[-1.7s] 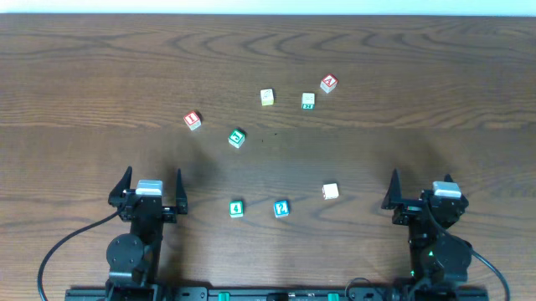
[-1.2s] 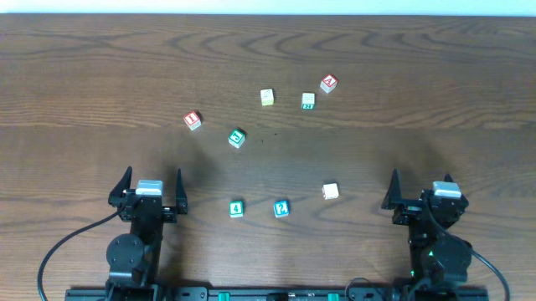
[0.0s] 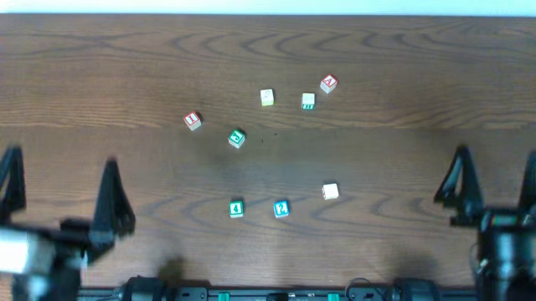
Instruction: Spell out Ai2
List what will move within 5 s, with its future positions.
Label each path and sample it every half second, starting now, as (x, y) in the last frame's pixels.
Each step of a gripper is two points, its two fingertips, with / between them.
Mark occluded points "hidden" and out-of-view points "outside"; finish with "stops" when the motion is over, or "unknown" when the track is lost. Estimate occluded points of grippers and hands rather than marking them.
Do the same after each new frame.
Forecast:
robot's left gripper: (16, 144)/(108, 156) (104, 60)/(163, 67) (153, 95)/(195, 91) (159, 110)/(198, 104) (155, 110)/(196, 102) (155, 109)/(196, 101) (155, 109)/(196, 101) (155, 109)/(196, 101) (154, 110)/(195, 102) (153, 115)/(195, 109) (130, 108)/(179, 102)
robot's right gripper: (462, 145)/(529, 147) (402, 90)/(451, 98) (360, 88)/(397, 104) (328, 45)/(361, 68) (321, 47)/(348, 71) (325, 58)/(352, 84) (315, 76)/(340, 98) (323, 77)/(336, 88) (329, 81)/(334, 85) (328, 68)/(335, 71) (336, 62)/(344, 64)

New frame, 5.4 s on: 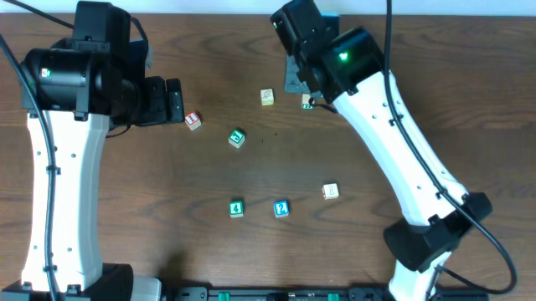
robot's left gripper: (130, 114)/(179, 109) (130, 115)/(179, 110) (130, 114)/(179, 109) (130, 114)/(179, 109) (130, 114)/(179, 109) (130, 115)/(179, 109) (130, 115)/(179, 109) (126, 117)/(177, 111) (118, 130)/(171, 124) (118, 130)/(171, 124) (110, 130)/(164, 124)
robot's right gripper: (308, 77)/(317, 77) (294, 129)/(302, 129) (279, 138)/(286, 139) (258, 126)/(265, 127) (261, 125)/(268, 126) (261, 125)/(268, 126) (254, 120)/(282, 122) (292, 84)/(336, 90) (323, 142)/(374, 152) (285, 203)/(325, 228) (272, 205)/(302, 237)

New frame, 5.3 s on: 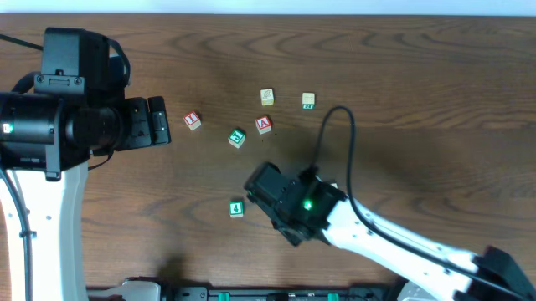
robot's right gripper: (258, 195)/(286, 225) (263, 212)/(303, 214) (268, 216)/(304, 201) (268, 216)/(298, 201) (273, 210)/(286, 203) (281, 208)/(294, 204) (292, 190)/(303, 187) (307, 130)/(318, 130) (302, 127)/(312, 127) (295, 128)/(306, 128) (293, 127)/(308, 127)

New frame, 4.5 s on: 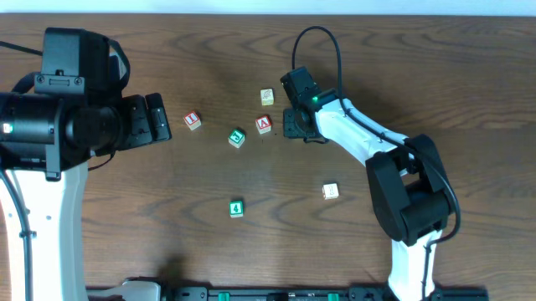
robot's left gripper: (108, 133)/(161, 121) (108, 133)/(161, 121) (107, 133)/(160, 121) (82, 146)/(139, 130) (143, 119)/(181, 98) (174, 114)/(203, 91) (181, 127)/(208, 104) (180, 133)/(207, 111) (187, 125)/(201, 114) (190, 123)/(198, 116) (190, 128)/(200, 122)
robot's right gripper: (295, 128)/(306, 128) (293, 127)/(308, 127) (287, 92)/(327, 91) (358, 85)/(412, 93) (407, 140)/(468, 155) (390, 161)/(445, 173) (386, 161)/(440, 175) stops

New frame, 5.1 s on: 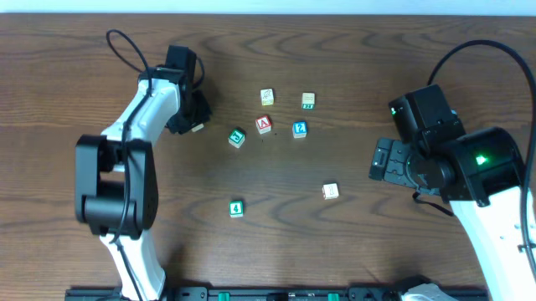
robot's left gripper: (191, 126)/(201, 121) (235, 111)/(247, 110) (256, 113)/(268, 113) (270, 128)/(280, 128) (273, 130)/(283, 131) (274, 132)/(283, 133) (272, 130)/(282, 131) (272, 128)/(282, 129) (273, 125)/(283, 126) (271, 128)/(280, 129) (270, 130)/(280, 131)

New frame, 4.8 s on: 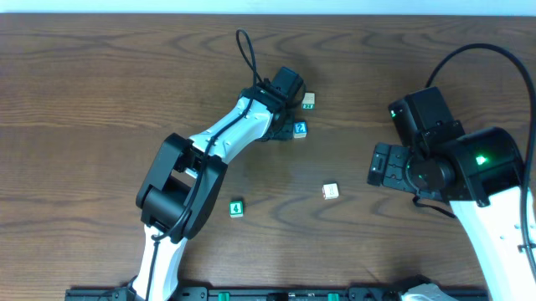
robot's left gripper: (270, 130)/(279, 131) (268, 130)/(281, 131) (266, 130)/(283, 131) (265, 127)/(284, 128) (253, 103)/(277, 104) (238, 113)/(257, 109) (241, 124)/(260, 114) (252, 127)/(267, 118) (252, 125)/(266, 116) stops

